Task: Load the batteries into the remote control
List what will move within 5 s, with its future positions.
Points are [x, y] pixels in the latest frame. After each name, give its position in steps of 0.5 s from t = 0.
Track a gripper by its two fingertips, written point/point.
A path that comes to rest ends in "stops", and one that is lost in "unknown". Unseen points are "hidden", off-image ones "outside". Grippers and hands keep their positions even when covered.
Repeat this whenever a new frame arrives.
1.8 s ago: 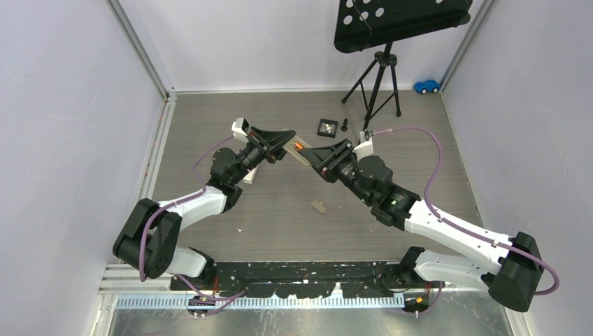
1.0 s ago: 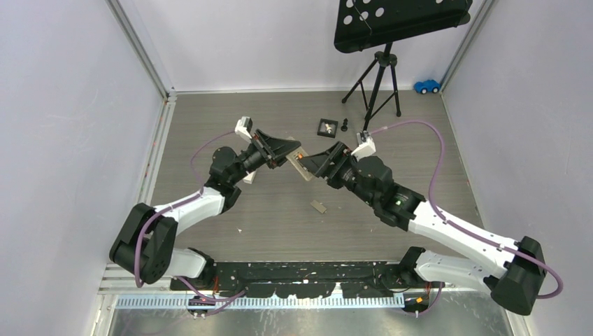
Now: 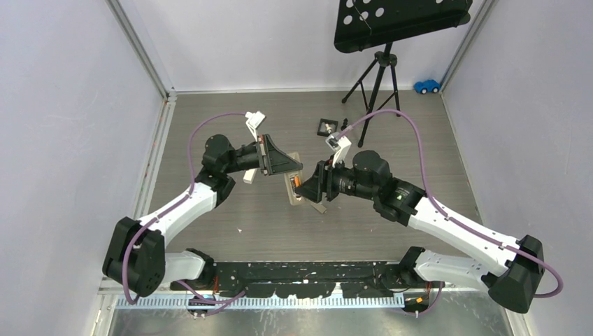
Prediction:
beige remote control: [294, 179] [292, 179] [279, 182] [274, 186] [272, 185] [274, 182] [279, 178] stops
robot's left gripper: [302, 165]/[303, 166] [300, 164]/[301, 165] [283, 168]/[285, 167] [276, 173]/[279, 171] [274, 172]/[277, 171] [276, 170]/[279, 168] [280, 163]/[282, 161] [281, 164]/[283, 162] [283, 166]/[285, 164] stops
robot's right gripper: [296, 189]/[305, 184] [297, 189]/[311, 183] [314, 200]/[333, 194] [318, 216]/[331, 207] [315, 208]/[320, 205] [315, 198]/[321, 195] [294, 188]/[299, 186] [287, 186]/[293, 183] stops

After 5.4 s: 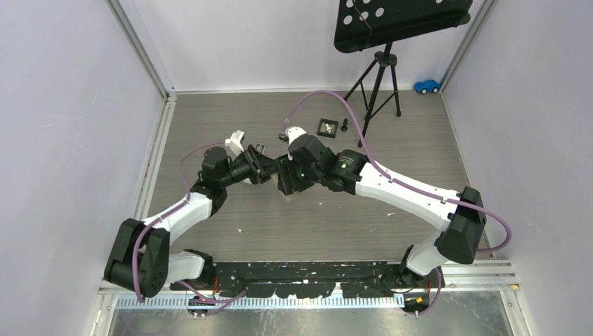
beige remote control: [280, 181] [281, 180] [282, 180] [284, 180] [285, 178] [286, 176] [287, 173] [287, 172] stops
robot's left gripper: [285, 168]/[286, 166] [287, 166]/[287, 163] [288, 166]/[288, 163] [289, 167]/[289, 164] [289, 165]/[290, 162] [290, 160]/[290, 157] [290, 159]/[290, 157] stops
robot's right gripper: [280, 187]/[294, 180] [281, 182]/[296, 176] [283, 180]/[292, 176] [284, 182]/[292, 177] [285, 178]/[303, 173] [290, 169]/[307, 174] [284, 167]/[295, 171] [277, 168]/[285, 171] [281, 163]/[292, 169] [286, 167]/[294, 172] [285, 169]/[289, 172]

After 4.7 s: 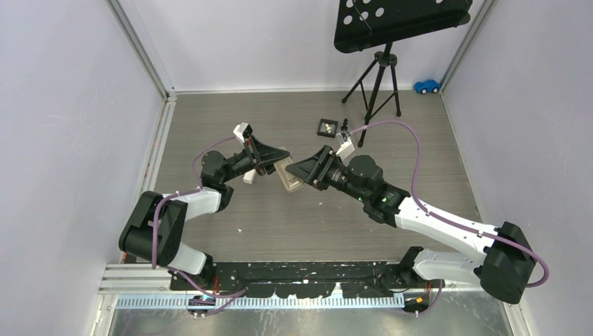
robot's left gripper: [290, 156]/[289, 153] [289, 155]/[288, 151] [287, 151]/[286, 148] [284, 148]/[283, 145] [281, 148]/[280, 145] [285, 152]/[285, 149] [286, 154]/[286, 152] [287, 154]/[287, 152] [285, 152]/[286, 151] stops
robot's right gripper: [287, 168]/[293, 172] [284, 168]/[288, 171] [283, 164]/[287, 167] [281, 159]/[285, 162] [279, 159]/[283, 163] [283, 164]/[292, 172] [297, 165]/[307, 173] [301, 174]/[306, 176] [296, 178]/[301, 181] [292, 179]/[294, 180] [289, 174]/[290, 175]

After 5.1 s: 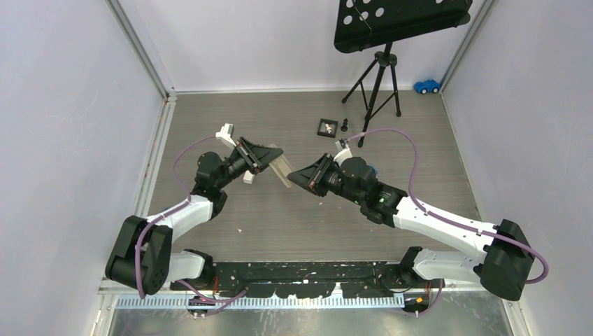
beige remote control: [281, 166] [282, 167] [280, 166] [281, 167] [282, 169] [281, 169] [281, 170] [282, 172] [294, 171] [325, 166] [344, 170]
robot's left gripper: [282, 153]/[282, 150] [282, 154]/[283, 152] [281, 152]/[281, 150] [282, 153]/[282, 151] [283, 156]/[283, 153] [283, 157]/[283, 154] [284, 155]/[284, 153] [287, 159]/[286, 158] [286, 159]/[285, 159] [260, 164]/[276, 156] [238, 183]/[261, 174]
robot's right gripper: [290, 175]/[291, 176] [293, 177]/[293, 178] [291, 175]/[292, 176] [291, 171]/[294, 178] [292, 169]/[300, 182] [290, 177]/[295, 183] [289, 173]/[299, 180] [284, 180]/[289, 179] [276, 179]/[278, 179] [312, 169]/[317, 169] [353, 173]/[358, 172]

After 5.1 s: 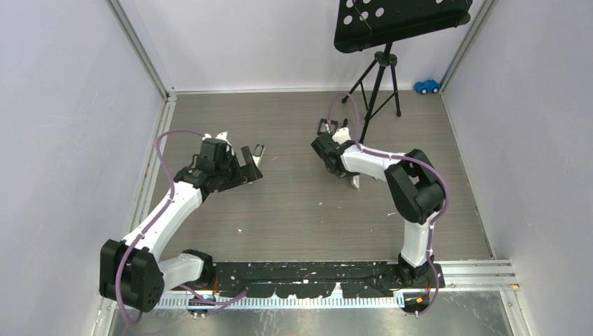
long white remote control: [254, 164] [254, 164] [254, 164] [254, 164] [261, 160] [296, 144] [313, 138] [309, 143] [304, 164] [302, 183] [300, 185]
robot's left gripper: [238, 183]/[261, 175] [243, 179]/[266, 171] [238, 167]/[262, 161] [244, 176]/[258, 174] [256, 177]/[262, 176] [298, 161]/[301, 159] [311, 159]/[312, 157] [309, 159]/[310, 156] [287, 151]/[293, 156] [289, 173]/[292, 181] [292, 175]/[293, 178]
robot's right gripper: [352, 172]/[357, 171] [337, 170]/[352, 168] [338, 164]/[357, 166] [339, 174]/[357, 178] [330, 177]/[346, 182] [312, 163]/[322, 172] [312, 140]/[313, 144] [305, 140]/[306, 141] [303, 173]/[304, 169] [299, 191]/[299, 185] [296, 192]/[297, 187]

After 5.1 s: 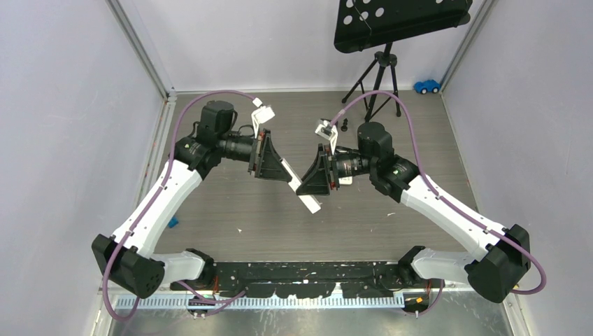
long white remote control: [299, 186] [298, 160] [297, 135] [299, 132] [301, 132] [302, 134] [299, 132] [288, 123] [285, 127] [285, 135] [284, 136]
robot's left gripper: [292, 174]/[293, 177] [292, 163]/[293, 167] [285, 125]/[287, 134] [288, 120]/[287, 131] [290, 119]/[288, 129] [289, 121]/[288, 130] [291, 124]/[290, 131] [282, 118]/[282, 125] [273, 119]/[274, 127] [274, 126]/[274, 134] [272, 127]/[273, 135]
robot's right gripper: [296, 192]/[297, 186] [302, 161]/[307, 157] [318, 138]/[313, 149] [321, 125]/[308, 134] [308, 131]/[302, 135] [309, 134]/[303, 138] [313, 136]/[307, 141] [320, 136]/[312, 143] [323, 138]/[316, 148] [315, 135]/[312, 142] [311, 143]/[311, 144]

